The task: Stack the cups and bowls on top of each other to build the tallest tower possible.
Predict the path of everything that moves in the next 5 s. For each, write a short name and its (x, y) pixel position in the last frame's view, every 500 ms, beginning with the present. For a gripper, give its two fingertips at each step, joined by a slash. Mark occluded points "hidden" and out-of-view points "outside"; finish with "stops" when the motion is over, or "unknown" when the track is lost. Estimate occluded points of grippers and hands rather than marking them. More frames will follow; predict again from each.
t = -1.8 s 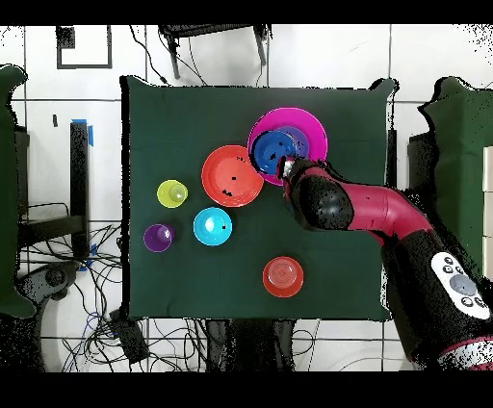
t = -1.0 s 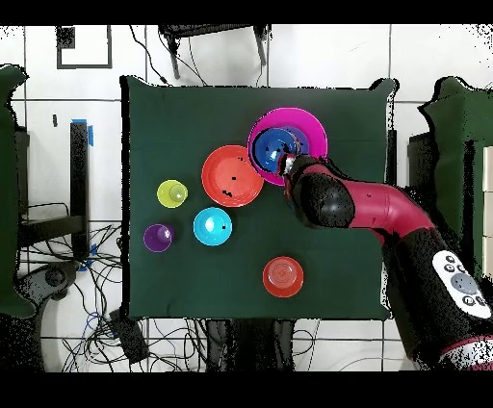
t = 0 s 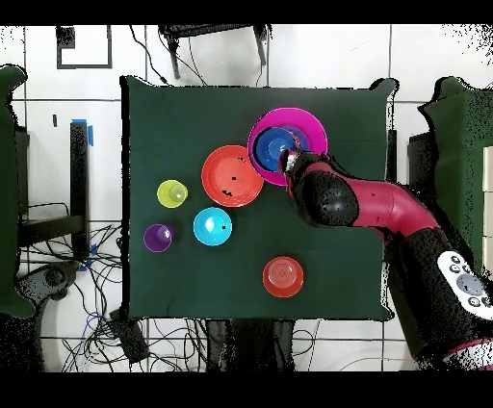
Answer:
dark blue bowl: (276, 149) (276, 149) (277, 149) (277, 148) (279, 144) (283, 138) (286, 137) (286, 138) (285, 140) (286, 140) (289, 138)
gripper: (296, 149)/(296, 149) (297, 148)/(297, 148) (297, 148)/(297, 148) (297, 148)/(297, 148) (299, 144)/(299, 144) (306, 137)/(306, 137) (307, 136)/(307, 136) (306, 139)/(306, 139) (306, 140)/(306, 140) (307, 141)/(307, 141) (312, 137)/(312, 137)

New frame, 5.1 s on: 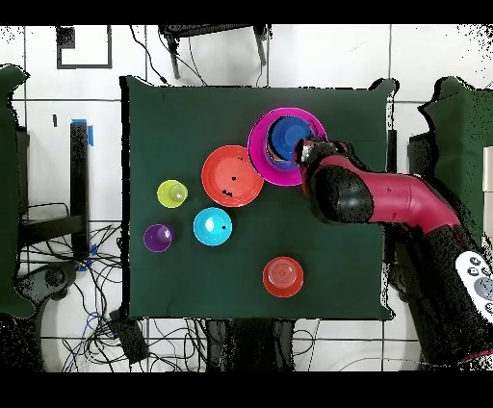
dark blue bowl: (290, 138) (289, 138) (274, 139) (269, 138) (274, 139) (277, 140) (277, 140) (277, 140) (276, 140) (276, 140) (275, 136)
gripper: (313, 136)/(313, 136) (312, 136)/(312, 136) (295, 136)/(295, 136) (291, 135)/(291, 135) (295, 136)/(295, 136) (297, 137)/(297, 137) (297, 137)/(297, 137) (297, 137)/(297, 137) (297, 137)/(297, 137) (296, 137)/(296, 137) (297, 130)/(297, 130)

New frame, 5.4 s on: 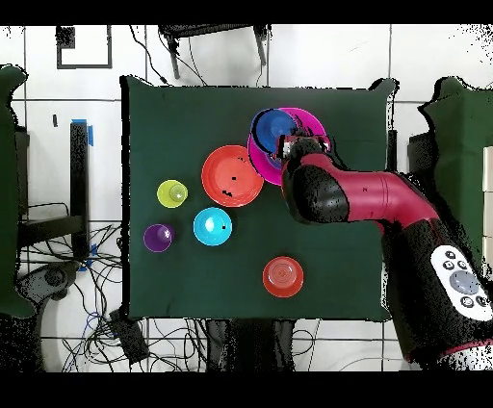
dark blue bowl: (274, 132) (274, 132) (274, 132) (274, 132) (274, 132) (270, 136) (268, 141) (268, 141) (278, 139) (299, 138) (304, 139)
gripper: (297, 128)/(297, 128) (297, 128)/(297, 128) (297, 128)/(297, 128) (297, 128)/(297, 128) (297, 129)/(297, 129) (290, 139)/(290, 139) (289, 139)/(289, 139) (289, 138)/(289, 138) (299, 138)/(299, 138) (325, 138)/(325, 138) (327, 139)/(327, 139)

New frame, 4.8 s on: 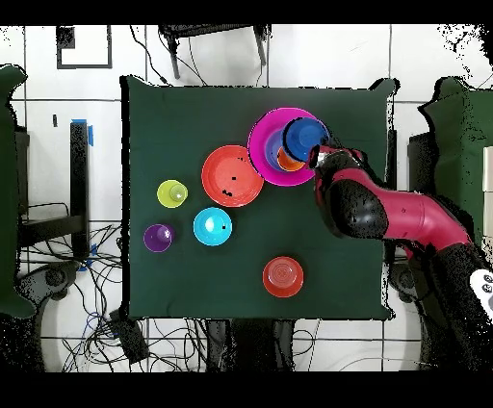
dark blue bowl: (305, 139) (301, 140) (297, 144) (294, 153) (294, 158) (290, 159) (283, 160) (280, 161) (286, 162) (293, 162) (283, 162)
gripper: (327, 139)/(327, 139) (325, 139)/(325, 139) (320, 141)/(320, 141) (315, 151)/(315, 151) (316, 158)/(316, 158) (314, 159)/(314, 159) (306, 159)/(306, 159) (300, 159)/(300, 159) (307, 160)/(307, 160) (315, 161)/(315, 161) (304, 160)/(304, 160)

